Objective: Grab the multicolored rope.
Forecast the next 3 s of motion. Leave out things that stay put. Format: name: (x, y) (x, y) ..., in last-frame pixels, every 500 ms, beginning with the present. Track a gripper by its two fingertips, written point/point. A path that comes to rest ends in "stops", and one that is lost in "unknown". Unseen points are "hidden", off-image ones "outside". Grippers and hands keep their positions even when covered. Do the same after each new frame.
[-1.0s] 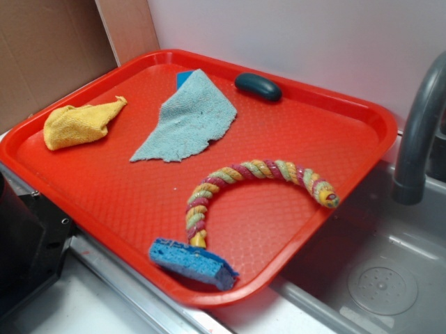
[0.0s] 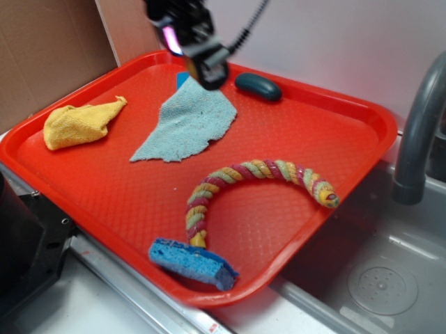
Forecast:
multicolored rope: (247, 175) (247, 175) (247, 175) (247, 175) (232, 188) (195, 192) (174, 132)
blue sponge: (193, 263) (193, 263) (193, 263) (193, 263) (199, 262) (214, 259) (225, 253)
robot's right gripper: (186, 59)/(214, 81) (227, 114)/(243, 144) (228, 114)/(244, 145) (269, 157)/(279, 192) (263, 199)/(272, 229) (185, 221)/(192, 241) (153, 63)/(171, 69)

